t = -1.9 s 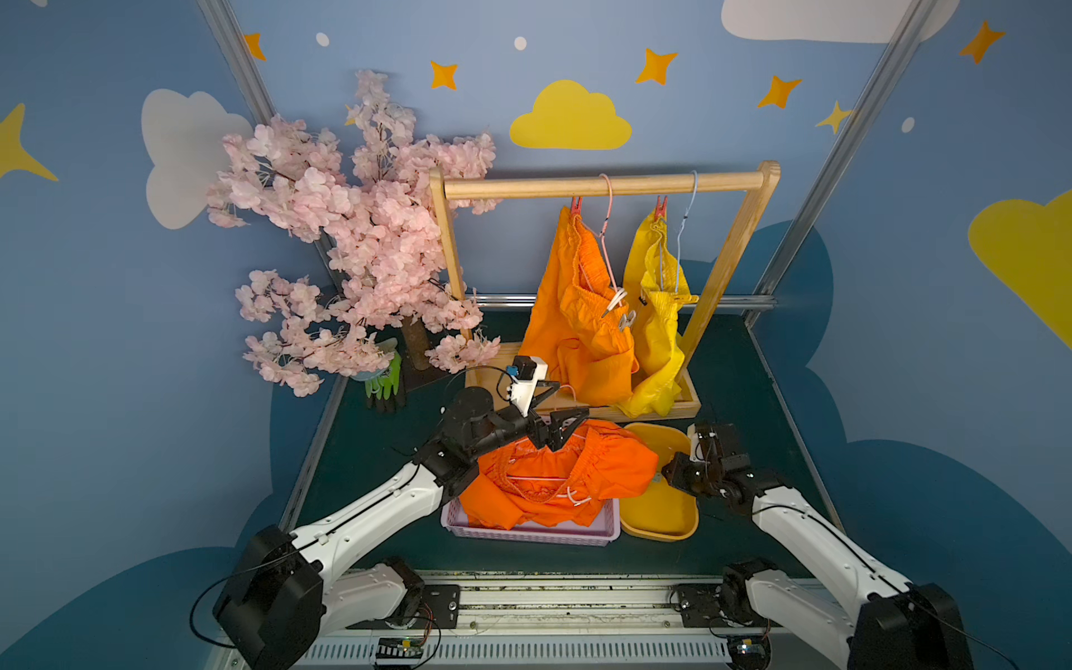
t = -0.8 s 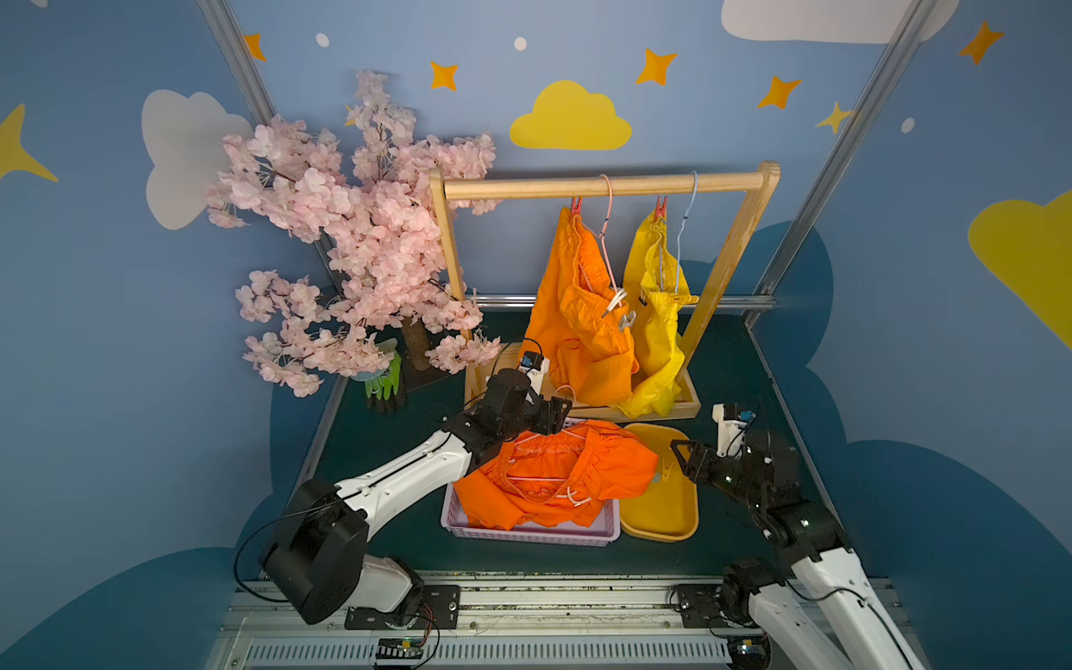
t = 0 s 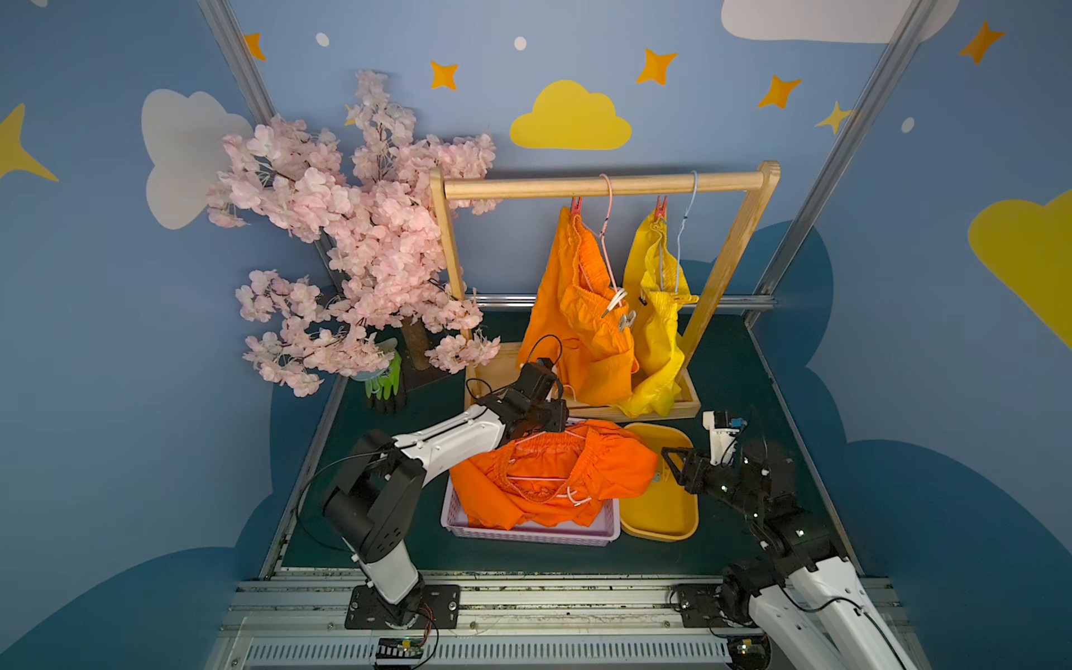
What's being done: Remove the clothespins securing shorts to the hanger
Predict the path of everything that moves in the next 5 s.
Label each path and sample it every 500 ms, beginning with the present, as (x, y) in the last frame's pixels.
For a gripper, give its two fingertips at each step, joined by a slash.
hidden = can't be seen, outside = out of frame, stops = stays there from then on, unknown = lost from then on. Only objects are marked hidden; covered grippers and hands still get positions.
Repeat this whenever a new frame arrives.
dark orange shorts: (549, 474) (546, 475) (544, 471) (538, 460) (529, 451) stops
pink wire hanger: (546, 435) (544, 434) (543, 425) (543, 408) (538, 399) (534, 402) (544, 409) stops
robot's left gripper: (549, 411)/(568, 413) (560, 409)/(561, 409) (560, 383)/(561, 383) (571, 366)/(572, 366) (546, 350)/(547, 350) stops
robot's right gripper: (663, 450)/(677, 451) (662, 450)/(676, 450) (649, 449)/(663, 445) (628, 426)/(641, 415) (574, 421)/(589, 405) (596, 406)/(596, 405) (646, 413)/(647, 413) (647, 436)/(648, 436) (638, 447)/(639, 447) (644, 442)/(654, 435) (609, 440)/(619, 427)

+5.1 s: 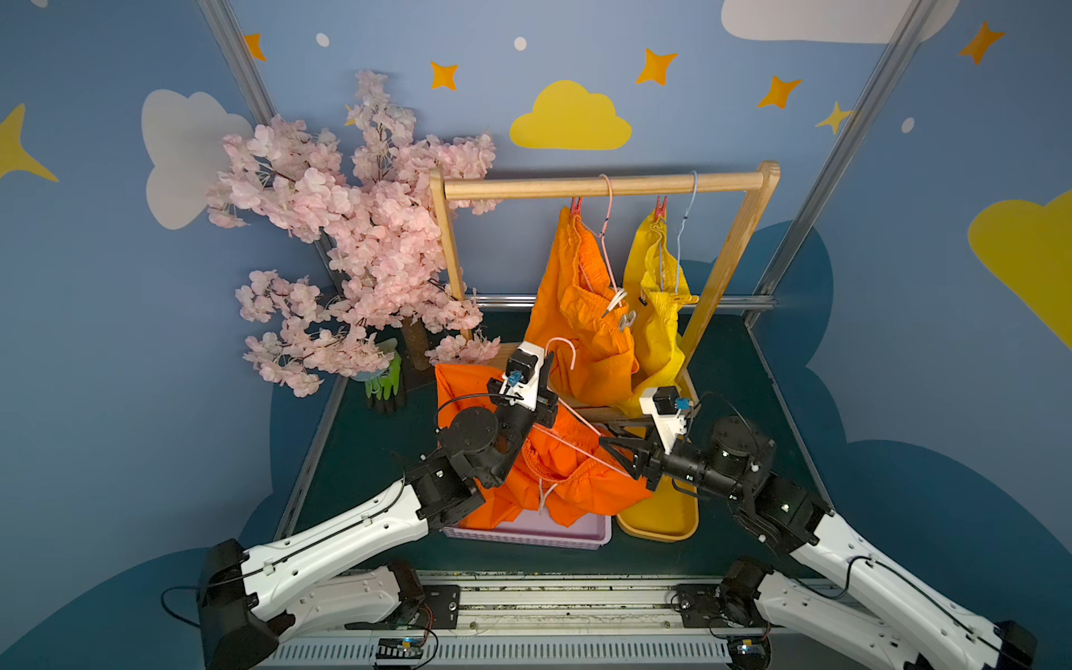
dark orange shorts: (531, 452) (530, 449) (529, 447) (530, 446) (531, 446) (530, 448) (529, 448) (524, 449) (514, 451) (502, 455) (508, 459)
pink wire hanger: (549, 414) (549, 417) (548, 418) (549, 418) (552, 421) (550, 423) (557, 422) (594, 420) (624, 417) (554, 450) (566, 431)
robot's left gripper: (547, 351)/(548, 351) (552, 354)/(552, 354) (537, 353)/(576, 374) (497, 364)/(546, 389) (483, 389)/(527, 417) (491, 392)/(527, 412) (505, 395)/(506, 395) (469, 387)/(469, 387) (445, 378)/(446, 378) (459, 369)/(459, 369) (487, 371)/(487, 371)
robot's right gripper: (601, 439)/(610, 425) (566, 433)/(567, 431) (566, 434)/(566, 433) (572, 432)/(572, 431) (578, 435)/(579, 434) (576, 438)/(576, 437) (579, 439)/(579, 439) (635, 454)/(635, 454) (648, 453)/(649, 452) (567, 471)/(567, 470) (589, 442)/(590, 442)

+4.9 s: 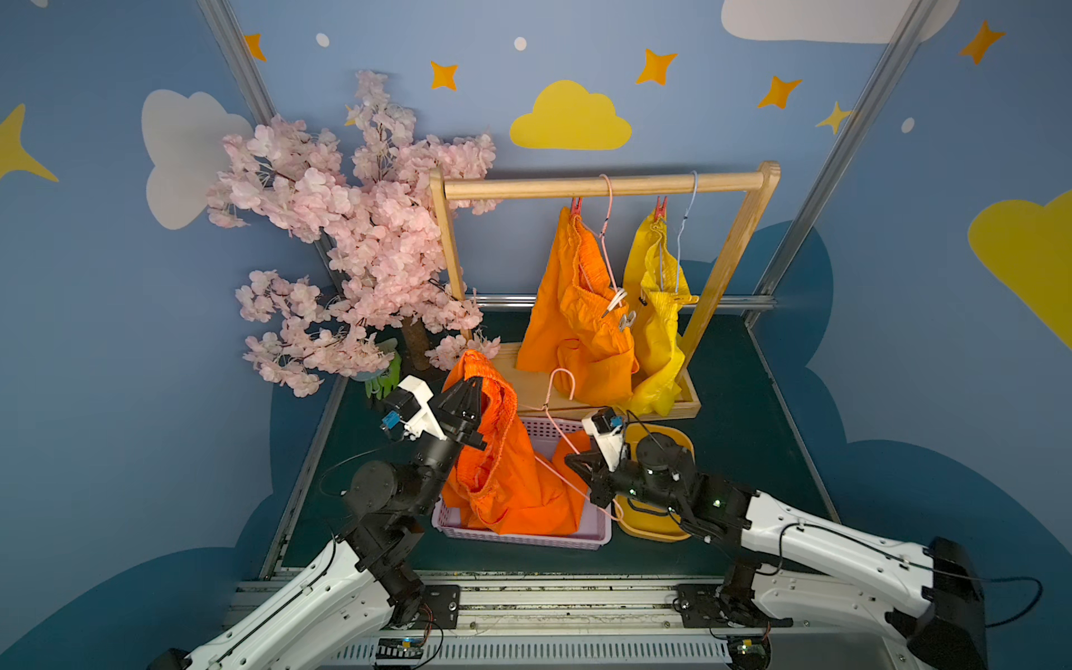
dark orange shorts: (504, 456) (523, 471) stops
pink wire hanger: (551, 442) (623, 389) (618, 389) (613, 386) (608, 391) (610, 395) (610, 399) (586, 404) (586, 430) (591, 453) (596, 460)
robot's left gripper: (477, 369)/(477, 369) (532, 389)/(532, 389) (554, 421)/(554, 421) (550, 444)/(550, 444) (551, 470)/(551, 470) (547, 449)/(583, 466) (528, 428)/(563, 465) (502, 389)/(543, 426) (529, 414)/(548, 471) (537, 439)/(546, 491) (539, 467)/(539, 467)
robot's right gripper: (567, 457)/(568, 456) (643, 425)/(643, 425) (638, 424)/(639, 423) (633, 420)/(634, 419) (626, 420)/(627, 419) (630, 428)/(630, 428) (635, 431)/(636, 431) (621, 425)/(621, 424) (629, 435)/(629, 434) (626, 453)/(626, 452) (626, 460)/(626, 459)

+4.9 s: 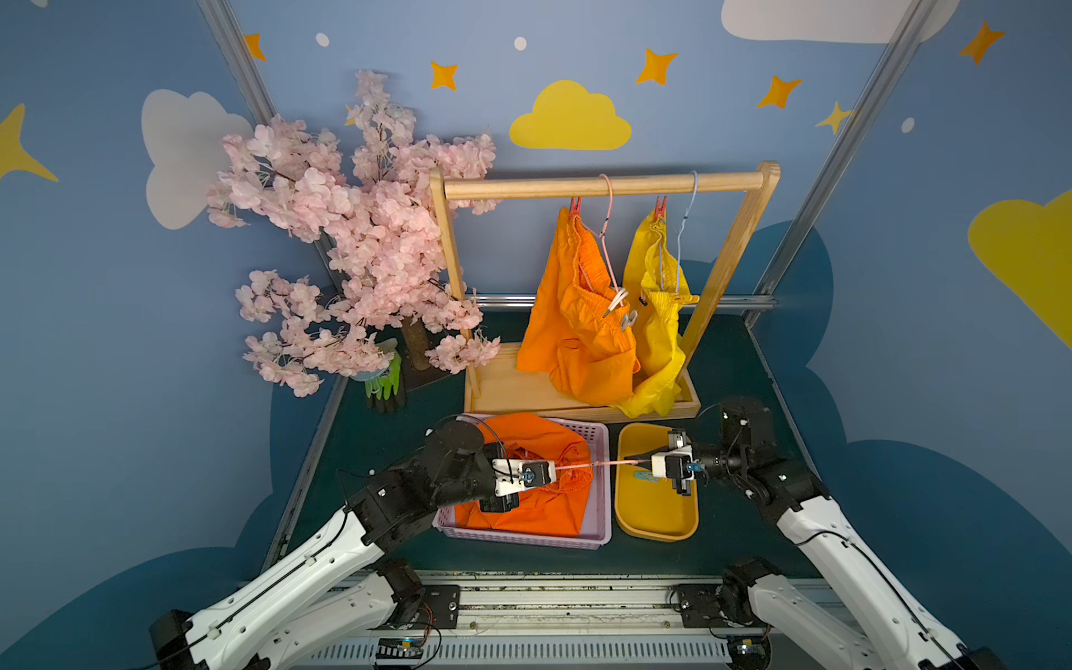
pink wire hanger: (595, 464) (600, 446) (564, 385) (532, 327) (515, 279) (518, 250) (518, 258) (518, 266) stops
robot's left gripper: (539, 467)/(539, 467) (529, 460)/(530, 460) (517, 430)/(517, 430) (481, 385)/(481, 385) (484, 349)/(484, 349) (495, 298)/(495, 298) (497, 282)/(497, 282) (476, 311)/(513, 317) (461, 329)/(514, 348) (531, 334)/(577, 370) (580, 329)/(624, 365)
robot's right gripper: (626, 460)/(626, 459) (630, 458)/(643, 409) (684, 374)/(726, 357) (673, 395)/(711, 389) (672, 424)/(709, 421) (675, 425)/(713, 423) (674, 426)/(711, 423) (669, 428)/(705, 422) (654, 438)/(684, 420) stops

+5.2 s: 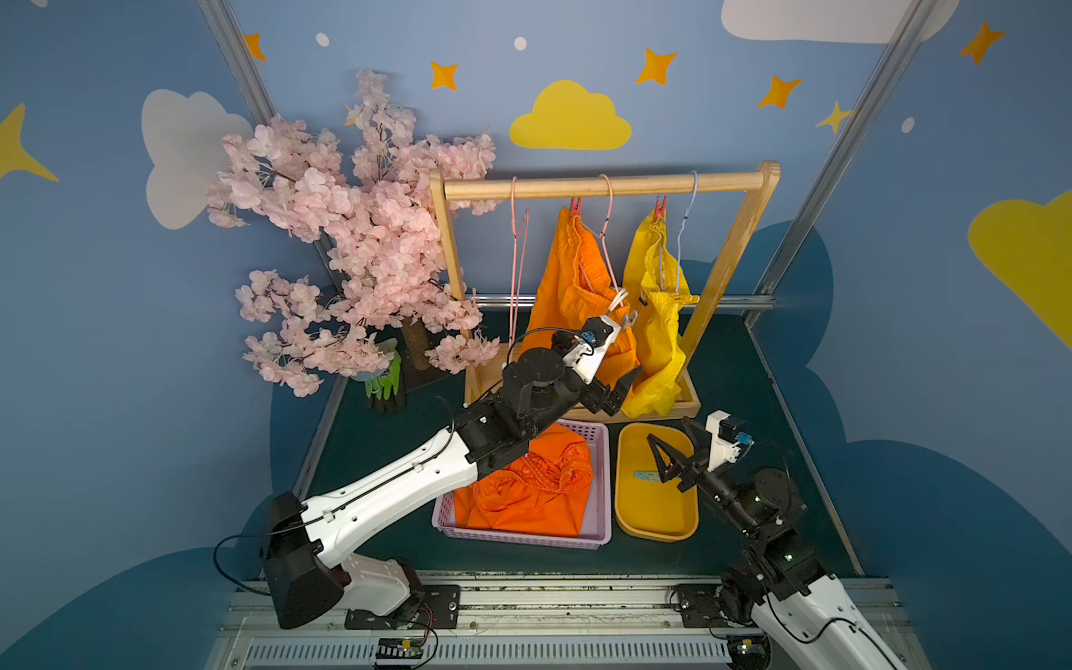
light orange shorts: (580, 318) (577, 316) (578, 311) (580, 305) (583, 298) (580, 308) (576, 327) (559, 331) (541, 324) (527, 350) (520, 377)
second pink wire hanger: (603, 268) (603, 268) (600, 261) (596, 248) (591, 236) (583, 265) (563, 286) (527, 292) (467, 300) (442, 335) (450, 355)
red clothespin: (574, 206) (574, 206) (582, 198) (594, 185) (606, 173) (608, 201) (606, 216) (585, 206) (534, 183) (515, 219) (526, 254)
gray clothespin: (628, 320) hidden hidden hidden hidden hidden hidden (464, 399) (422, 417) (392, 450) (391, 464)
robot's left gripper: (594, 330)/(638, 363) (600, 314)/(650, 334) (607, 321)/(652, 335) (584, 330)/(584, 330) (577, 309)/(578, 309) (559, 336)/(559, 336) (529, 367)/(530, 368) (495, 383)/(496, 384) (453, 399)/(454, 400) (432, 427)/(433, 428) (425, 444)/(426, 445)
robot's right gripper: (650, 434)/(682, 418) (654, 432)/(686, 417) (656, 431)/(689, 417) (656, 431)/(689, 418) (654, 431)/(687, 419) (651, 431)/(684, 420) (652, 434)/(684, 419) (650, 433)/(683, 413) (623, 423)/(655, 391) (601, 412)/(635, 376) (599, 363)/(637, 341)

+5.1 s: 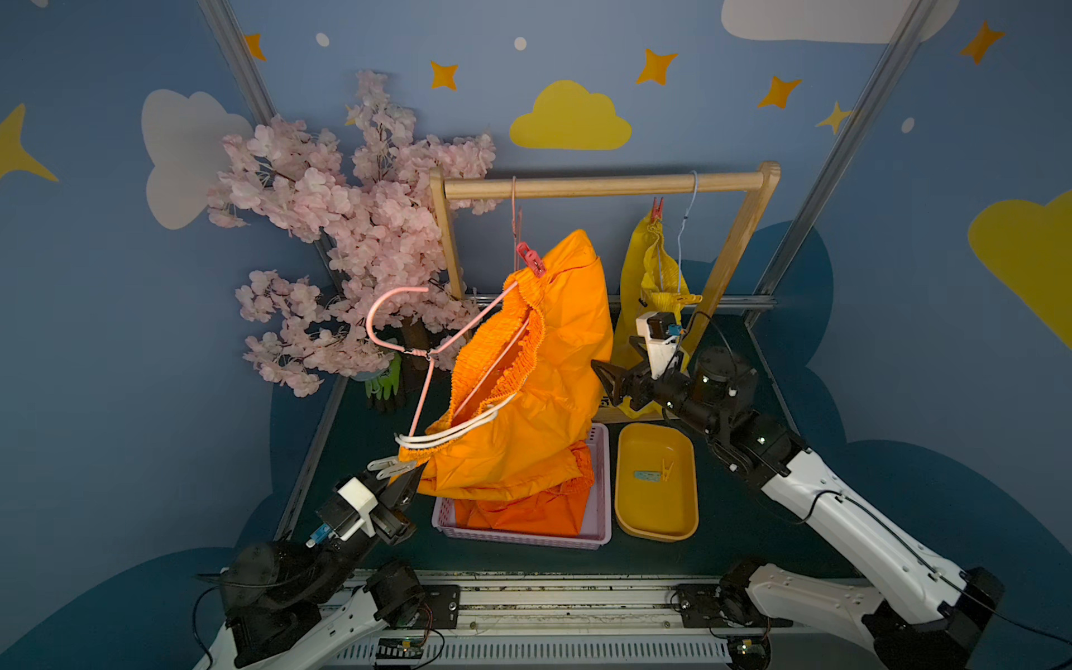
light orange shorts: (519, 382) (509, 382) (532, 404) (548, 425) (542, 437) (540, 445) (545, 453) (551, 459) stops
second pink wire hanger: (452, 358) (449, 357) (509, 371) (555, 383) (543, 387) (541, 394) (555, 409) (570, 420) stops
red clothespin: (529, 260) (524, 258) (582, 296) (623, 329) (603, 341) (600, 354) (620, 371) (635, 385) (637, 389) stops
gray clothespin: (392, 466) (387, 466) (439, 457) (479, 452) (473, 456) (468, 457) (475, 463) (481, 468) stops
robot's left gripper: (424, 446)/(425, 447) (422, 446)/(423, 447) (467, 438)/(468, 439) (499, 448)/(500, 449) (488, 461)/(488, 461) (479, 461)/(479, 462) (493, 472)/(494, 472) stops
robot's right gripper: (593, 363)/(628, 341) (534, 396)/(554, 368) (504, 453)/(513, 416) (523, 487)/(538, 458) (537, 487)/(555, 461) (605, 461)/(628, 432) (634, 378)/(643, 357) (643, 394)/(643, 364) (637, 395)/(637, 368) (631, 387)/(631, 373) (630, 375)/(630, 373)

